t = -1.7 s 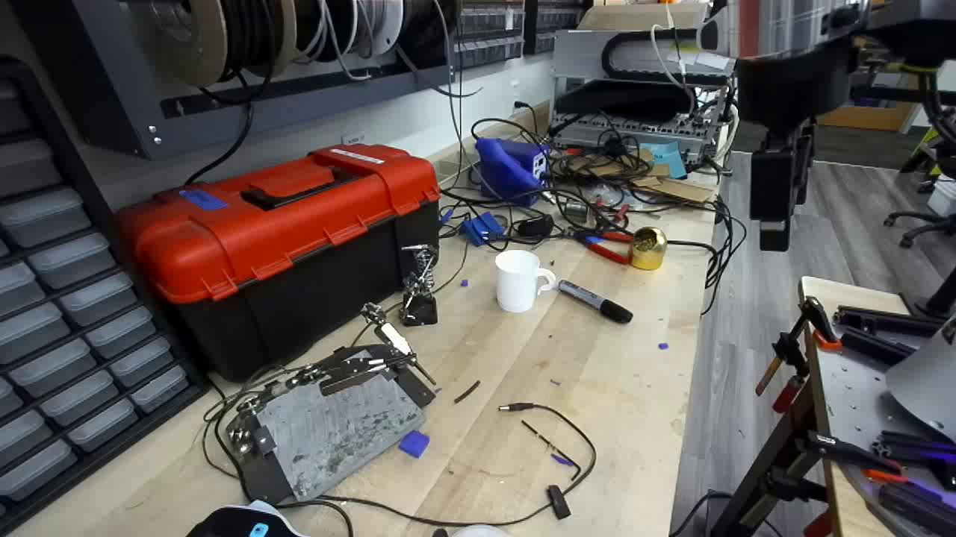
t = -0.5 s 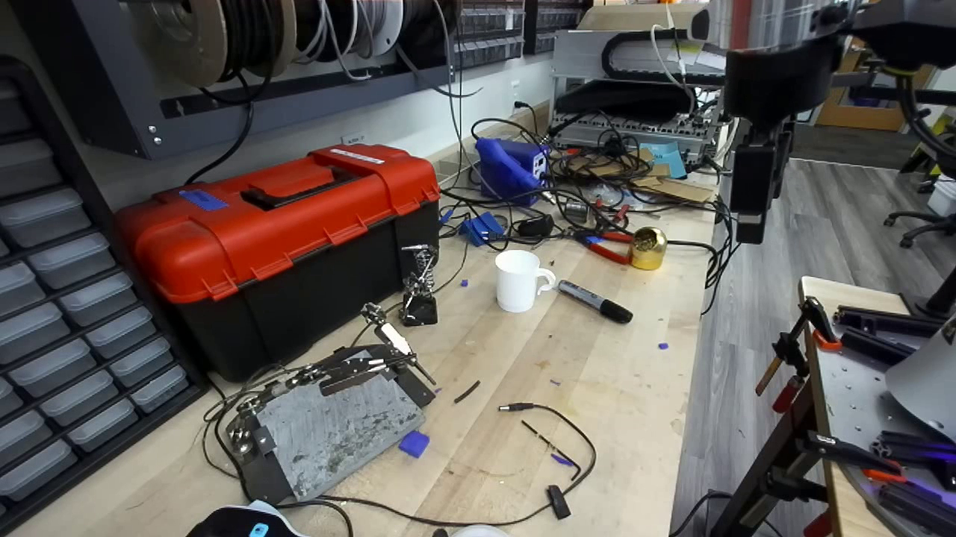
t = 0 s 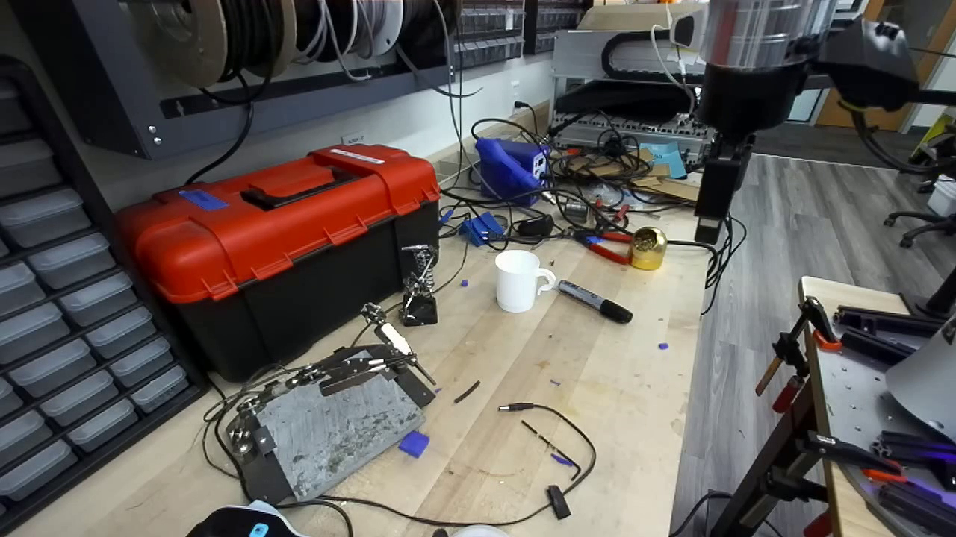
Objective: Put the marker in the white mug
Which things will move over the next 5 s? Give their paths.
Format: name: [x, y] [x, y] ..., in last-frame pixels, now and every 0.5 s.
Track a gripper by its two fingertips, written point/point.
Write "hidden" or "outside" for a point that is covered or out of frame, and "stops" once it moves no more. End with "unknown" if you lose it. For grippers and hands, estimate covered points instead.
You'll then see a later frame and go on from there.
gripper: [718, 198]/[704, 237] [711, 206]/[696, 245] [703, 211]/[687, 249] [689, 225]/[671, 261] [670, 225]/[648, 257] [651, 228]/[622, 256] [635, 244]/[601, 266] [615, 268]/[582, 288] [608, 277]/[585, 300] [615, 281]/[596, 306] [625, 276]/[607, 302]

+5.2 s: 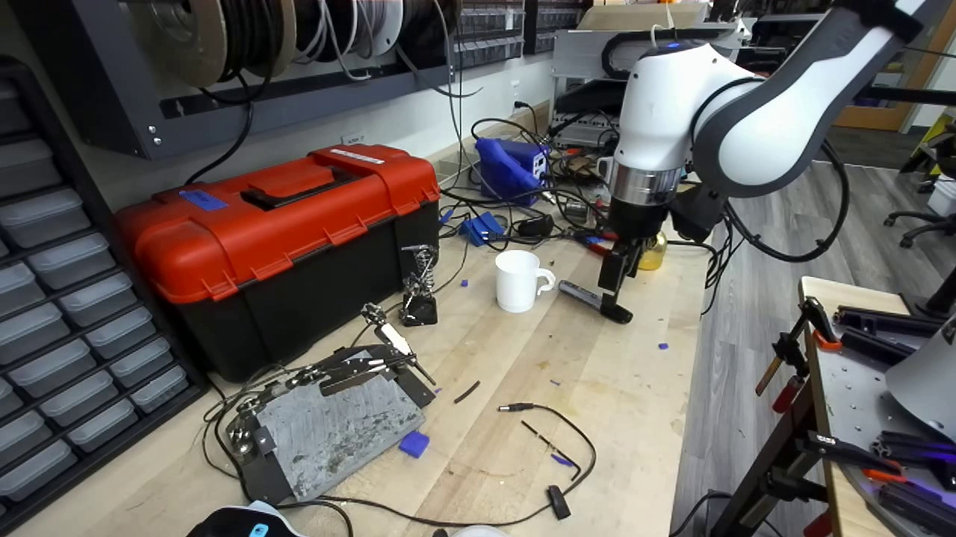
gray marker with black cap: [596, 301] [596, 301] [596, 301] [594, 301] [592, 301] [592, 292] [593, 272] [594, 245] [582, 233] [565, 225] [554, 223]
gripper: [627, 276]/[609, 302] [634, 285]/[613, 311] [631, 289]/[609, 315] [631, 299]/[609, 326] [622, 307]/[609, 322] [618, 312]/[612, 319] [619, 285]/[612, 293] [630, 252]/[624, 259] [611, 220]/[605, 227] [595, 213]/[589, 219] [590, 221]/[585, 226]

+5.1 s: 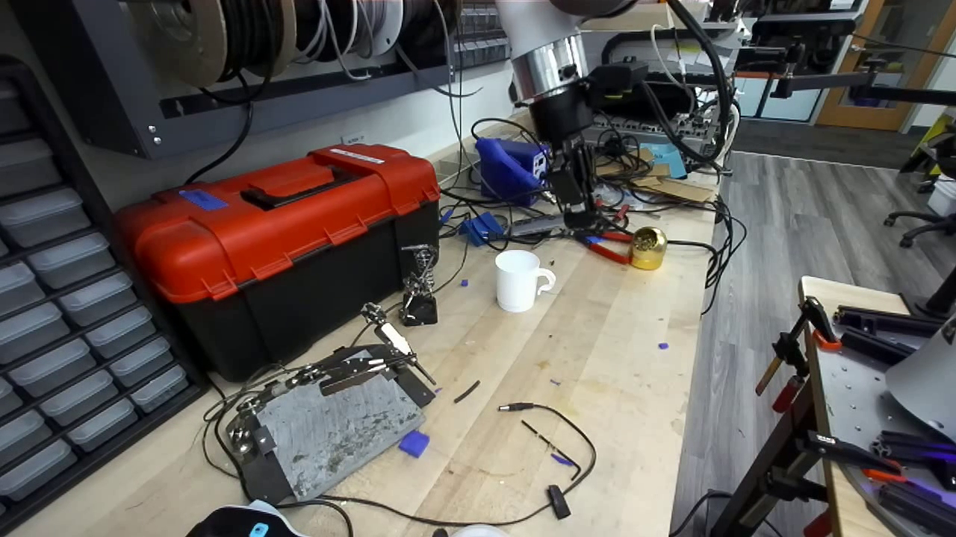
gray marker with black cap: [553, 224] [553, 223] [554, 227] [557, 238] [552, 244] [544, 246] [536, 247] [533, 242] [538, 246] [523, 264] [523, 264]
gripper: [589, 220]/[585, 226] [590, 214]/[587, 219] [590, 216]/[587, 221] [593, 225]/[591, 230] [588, 235]/[587, 240] [577, 235]/[578, 241] [561, 231]/[563, 237] [562, 220]/[564, 226] [566, 220]/[570, 226] [554, 213]/[563, 227] [532, 193]/[543, 213]

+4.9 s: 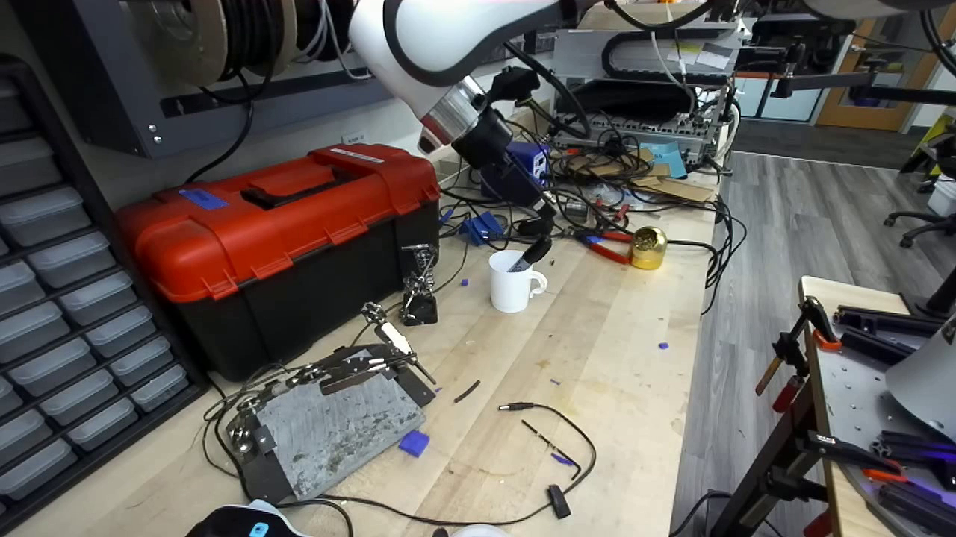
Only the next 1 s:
gripper: [538, 197]/[550, 217] [522, 173]/[526, 191] [527, 154]/[530, 171]

